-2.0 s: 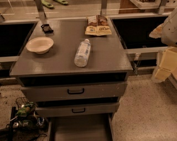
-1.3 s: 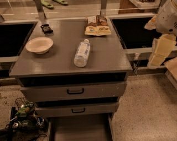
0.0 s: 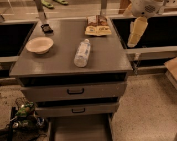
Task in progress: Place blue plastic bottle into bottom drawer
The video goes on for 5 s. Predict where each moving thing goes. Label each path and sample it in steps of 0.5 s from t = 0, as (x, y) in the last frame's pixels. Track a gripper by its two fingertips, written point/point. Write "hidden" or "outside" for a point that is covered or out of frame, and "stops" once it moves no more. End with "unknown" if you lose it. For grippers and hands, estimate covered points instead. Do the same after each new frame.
robot gripper with yellow fingers: (124, 15)/(131, 46) (110, 16)/(120, 47) (95, 18)/(108, 48) (88, 20)/(102, 49) (88, 20)/(100, 49) (86, 21)/(97, 48) (84, 23)/(93, 48) (82, 24)/(94, 49) (79, 24)/(93, 50) (77, 24)/(92, 51) (76, 23)/(91, 51)

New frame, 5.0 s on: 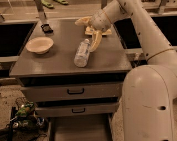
robot gripper with yellow fingers: (76, 23)/(91, 51) (74, 23)/(90, 50) (73, 23)/(88, 49) (72, 24)/(86, 48) (72, 25)/(85, 48) (75, 31)/(89, 53) (74, 30)/(88, 53) (71, 31)/(86, 54) (71, 32)/(86, 55) (75, 32)/(90, 56) (74, 33)/(89, 57)

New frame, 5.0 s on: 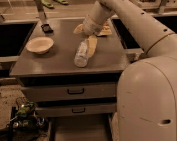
clear plastic bottle with blue label: (83, 53) (82, 53) (82, 53) (81, 53) (80, 53) (80, 53) (80, 53) (79, 53) (79, 52) stops
robot gripper with yellow fingers: (74, 33)/(89, 57) (72, 34)/(87, 58) (69, 34)/(85, 59) (65, 34)/(83, 59) (63, 36)/(82, 61) (64, 38)/(82, 63) (65, 39)/(83, 64) (66, 41)/(82, 63) (68, 46)/(79, 61) (69, 49)/(76, 59) (69, 50)/(76, 59)

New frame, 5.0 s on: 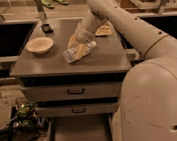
clear plastic bottle with blue label: (79, 52) (79, 51) (79, 47) (81, 33) (84, 25) (88, 30) (94, 40) (101, 53) (101, 64) (100, 76) (99, 92)
robot gripper with yellow fingers: (69, 50)/(76, 59) (69, 48)/(76, 58) (68, 44)/(76, 54) (69, 27)/(78, 41) (71, 16)/(81, 33) (74, 19)/(85, 39) (81, 29)/(92, 50) (87, 43)/(99, 65) (87, 55)/(98, 77) (87, 68)/(97, 90) (87, 83)/(98, 106)

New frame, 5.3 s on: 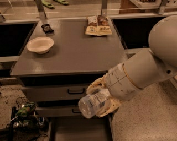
clear plastic bottle with blue label: (99, 102) (96, 107) (94, 112) (88, 114) (82, 117) (80, 119) (77, 125) (78, 129) (77, 131) (76, 131) (75, 133)
robot gripper with yellow fingers: (87, 93)/(98, 116) (86, 98)/(96, 121) (84, 104)/(94, 126) (78, 106)/(87, 128) (74, 109)/(83, 130) (72, 111)/(80, 132) (69, 117)/(76, 137) (67, 123)/(74, 140) (66, 126)/(73, 140) (66, 126)/(73, 140) (65, 127)/(74, 140)

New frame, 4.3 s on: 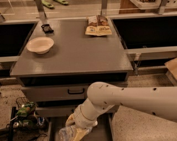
clear plastic bottle with blue label: (77, 131) (75, 132) (74, 133) (72, 134) (73, 135) (75, 137) (76, 137) (75, 135) (75, 135) (78, 135) (81, 135)
robot gripper with yellow fingers: (66, 126)/(73, 140) (65, 127)/(73, 140) (64, 128)/(74, 140) (63, 128)/(74, 140) (66, 130)/(78, 140) (70, 130)/(82, 140) (71, 130)/(82, 140) (72, 128)/(82, 140) (71, 128)/(80, 140) (75, 128)/(84, 140) (79, 128)/(88, 140)

